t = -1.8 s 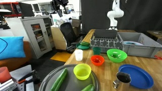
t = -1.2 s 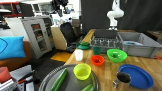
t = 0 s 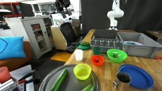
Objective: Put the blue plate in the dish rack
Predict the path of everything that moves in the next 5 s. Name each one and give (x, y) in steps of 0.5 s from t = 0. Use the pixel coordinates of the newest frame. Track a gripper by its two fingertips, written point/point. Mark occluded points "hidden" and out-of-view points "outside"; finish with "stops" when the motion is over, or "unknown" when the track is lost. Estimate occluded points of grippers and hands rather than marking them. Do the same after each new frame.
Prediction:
gripper: (71, 15)/(65, 17) (80, 21)/(75, 23) (84, 24)/(79, 24) (84, 24)/(79, 24) (84, 24)/(79, 24) (89, 26)/(83, 25) (99, 30)/(95, 25) (106, 34)/(107, 28) (115, 46)/(120, 40) (119, 53)/(128, 48) (119, 52)/(128, 48)

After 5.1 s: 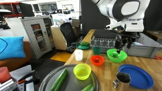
blue plate: (136, 76) (136, 76) (136, 76) (136, 76) (136, 76) (136, 77) (134, 78) (131, 78) (131, 78) (126, 77) (124, 76)
steel pitcher: (122, 82) (122, 82) (122, 82) (122, 82) (122, 82) (122, 82) (119, 83) (116, 84) (116, 84) (113, 84) (111, 84)
gripper: (119, 53)/(128, 48) (124, 61)/(133, 56) (126, 64)/(134, 59) (124, 65)/(131, 61) (123, 67)/(130, 63) (123, 68)/(128, 64) (124, 67)/(127, 65) (125, 69)/(128, 66) (127, 71)/(130, 67) (128, 70)/(129, 69) (129, 69)/(129, 69)

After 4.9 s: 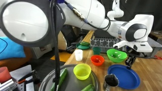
blue plate: (124, 77) (125, 75) (128, 74) (133, 74) (139, 72) (142, 67) (138, 60) (132, 52) (127, 45) (117, 41) (113, 35)
gripper: (129, 69)/(129, 69) (130, 67)/(130, 67) (133, 65)/(133, 64) (136, 63)/(136, 63) (140, 61)/(141, 61) (141, 55)/(142, 55) (143, 52)/(143, 51) (140, 42)/(140, 42) (128, 37)/(128, 36) (117, 34)/(117, 33) (111, 28)/(110, 28)

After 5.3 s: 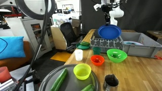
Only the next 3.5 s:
blue plate: (110, 32) (106, 30) (107, 33) (109, 34) (107, 35) (104, 37) (104, 42) (104, 42)
gripper: (107, 26)/(107, 25) (103, 24)/(103, 24) (105, 26)/(105, 26) (109, 27)/(109, 27) (107, 28)/(107, 27) (104, 29)/(103, 29) (105, 35)/(105, 33) (106, 32)/(106, 27)

